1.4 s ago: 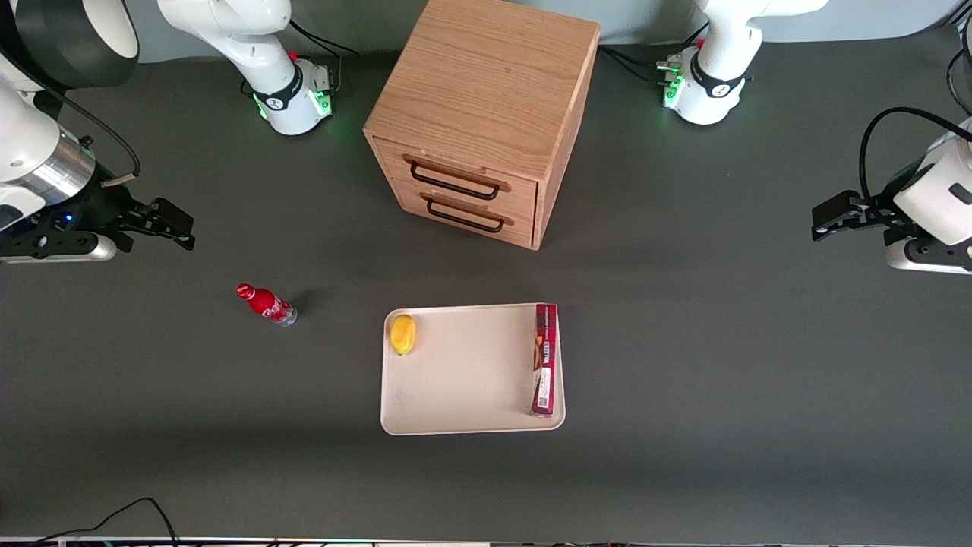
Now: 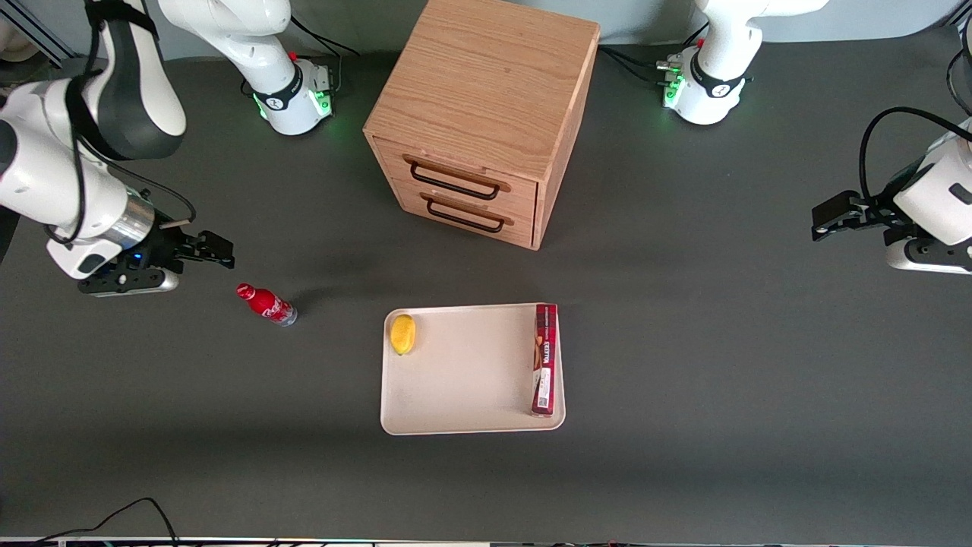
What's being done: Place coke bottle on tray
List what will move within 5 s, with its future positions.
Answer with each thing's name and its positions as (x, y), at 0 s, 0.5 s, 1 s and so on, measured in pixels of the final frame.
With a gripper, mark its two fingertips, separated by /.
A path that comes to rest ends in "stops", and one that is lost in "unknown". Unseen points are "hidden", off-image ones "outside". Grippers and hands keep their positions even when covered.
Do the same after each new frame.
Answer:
red coke bottle: (267, 305) (267, 305) (267, 305) (266, 304) (257, 299) (215, 276) (182, 258) (231, 287) (317, 337) (397, 385) (404, 391)
gripper: (185, 269)/(232, 265) (215, 288)/(258, 283) (228, 296)/(264, 292) (242, 295)/(256, 293) (238, 295)/(253, 293) (183, 266)/(200, 264) (111, 226)/(131, 225) (233, 277)/(252, 278) (348, 341)/(365, 345) (376, 374)/(392, 378) (388, 386)/(403, 390)

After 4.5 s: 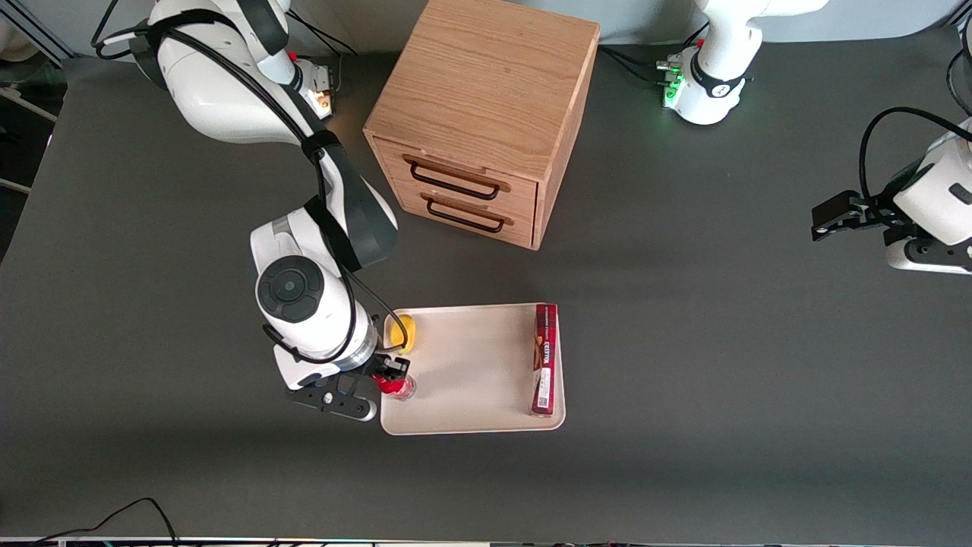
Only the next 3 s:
red coke bottle: (396, 384) (404, 391) (412, 397) stops
gripper: (376, 373)/(392, 377) (387, 385)/(402, 390) (393, 388)/(409, 392) (376, 384)/(420, 396) (370, 379)/(416, 392) (312, 341)/(363, 351) (217, 275)/(270, 279)

